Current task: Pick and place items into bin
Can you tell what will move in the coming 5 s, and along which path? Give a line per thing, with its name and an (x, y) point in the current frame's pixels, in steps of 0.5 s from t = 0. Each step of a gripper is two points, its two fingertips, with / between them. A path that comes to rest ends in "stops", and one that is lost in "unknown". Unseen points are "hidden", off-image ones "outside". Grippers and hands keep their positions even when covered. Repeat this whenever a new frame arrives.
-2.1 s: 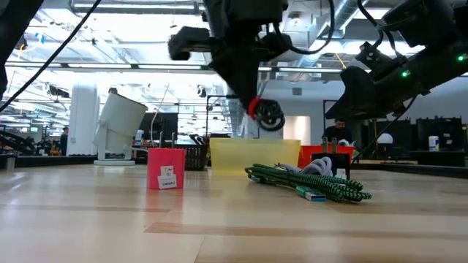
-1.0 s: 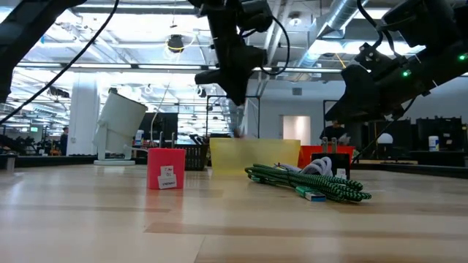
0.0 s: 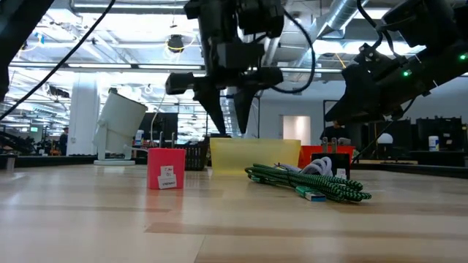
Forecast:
green braided cable: (308, 183) (308, 183) (308, 183) (308, 183) (308, 183) (307, 183) (307, 183) (293, 178) (261, 162) (279, 92) (266, 91)
robot's left gripper: (241, 133)/(223, 136) (255, 127)/(234, 130) (256, 152)/(235, 156) (261, 151)/(240, 155) (266, 150)/(245, 154) (262, 160)/(242, 164) (258, 180)/(237, 184) (242, 176)/(240, 176) (216, 150)/(215, 150) (242, 87)/(242, 87) (239, 93)/(239, 93)

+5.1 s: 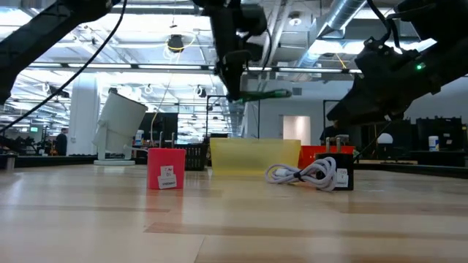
robot's left gripper: (235, 100)/(235, 100) (221, 127)/(222, 127) (233, 121)/(233, 121) (242, 106)/(239, 104) (206, 60)/(204, 56) (207, 3)/outside (172, 8)/(171, 6) (153, 37)/(152, 34) (147, 45)/(146, 42) stops
robot's right gripper: (327, 118)/(336, 124) (328, 117)/(337, 124) (328, 117)/(337, 124) (328, 117)/(337, 124) (316, 97)/(326, 112) (291, 58)/(298, 79) (275, 31)/(283, 51) (238, 34)/(243, 51) (259, 47)/(266, 66) (279, 91)/(291, 108) (276, 134)/(287, 143)

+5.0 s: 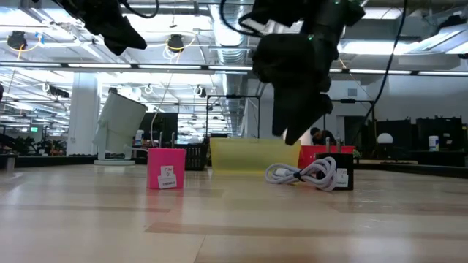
white coiled cable: (302, 174) (304, 175) (304, 158) (283, 113) (254, 83) hidden hidden hidden hidden hidden hidden
black wall charger: (334, 169) (336, 169) (367, 169) (408, 169) stops
robot's right gripper: (276, 134)/(287, 143) (287, 176)/(297, 178) (293, 169)/(294, 170) (241, 90)/(242, 91) (243, 81)/(246, 82) (263, 96)/(272, 96) (324, 91)/(327, 86) (327, 55)/(332, 52) (356, 65)/(367, 67) (383, 103)/(393, 105) (383, 136)/(394, 135)

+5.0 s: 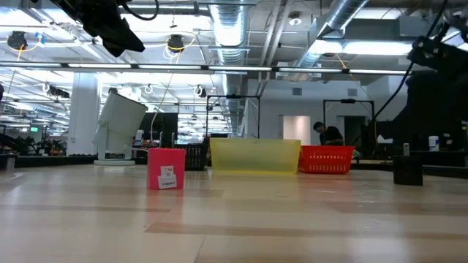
robot's right gripper: (383, 136)/(394, 135) (391, 132)/(400, 130) (413, 103)/(410, 111) (390, 98)/(392, 107) (384, 100)/(387, 108) (390, 114)/(393, 121) (392, 128)/(394, 135) (391, 147)/(393, 151) (385, 148)/(389, 151) stops

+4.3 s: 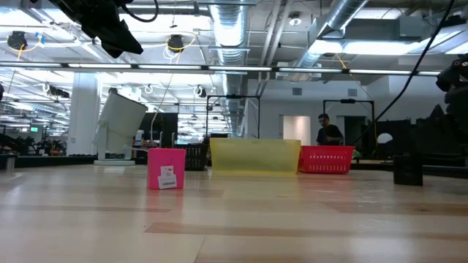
black wall charger: (408, 169) (408, 169) (408, 169) (408, 169) (408, 169) (408, 168) (405, 162) (403, 151) (401, 145) (401, 145) (390, 138)
robot's left gripper: (141, 52)/(140, 50) (141, 52)/(140, 50) (141, 52)/(140, 50) (141, 52)/(140, 50) (141, 52)/(140, 50) (141, 52)/(140, 50) (141, 52)/(140, 50) (141, 52)/(140, 50) (143, 53)/(141, 52) (147, 48)/(146, 46) (185, 51)/(185, 50)
robot's right gripper: (384, 148)/(389, 151) (385, 150)/(389, 153) (384, 148)/(388, 151) (384, 149)/(388, 151) (386, 150)/(387, 150) (386, 150)/(387, 150) (383, 142)/(384, 143) (381, 129)/(382, 129) (381, 126)/(382, 127) (381, 126)/(382, 127) (369, 119)/(371, 119)

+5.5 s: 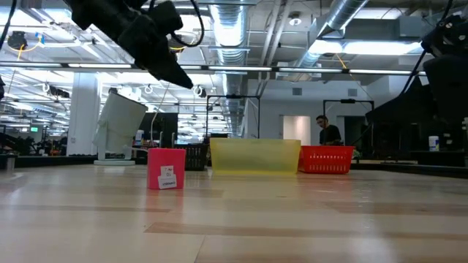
black wall charger: (385, 136) (360, 120) (328, 48) (292, 12) (286, 3) (283, 0) (282, 0) (282, 0) (281, 0) (278, 0) (277, 0)
robot's left gripper: (192, 86)/(190, 84) (211, 53)/(204, 42) (226, 54)/(219, 44) (236, 21)/(231, 7) (251, 33)/(248, 20) (255, 23)/(255, 7) (271, 22)/(271, 5) (278, 14)/outside (282, 1)/outside stops
robot's right gripper: (366, 117)/(368, 117) (342, 103)/(345, 102) (312, 37)/(315, 38) outside outside outside outside outside outside outside outside

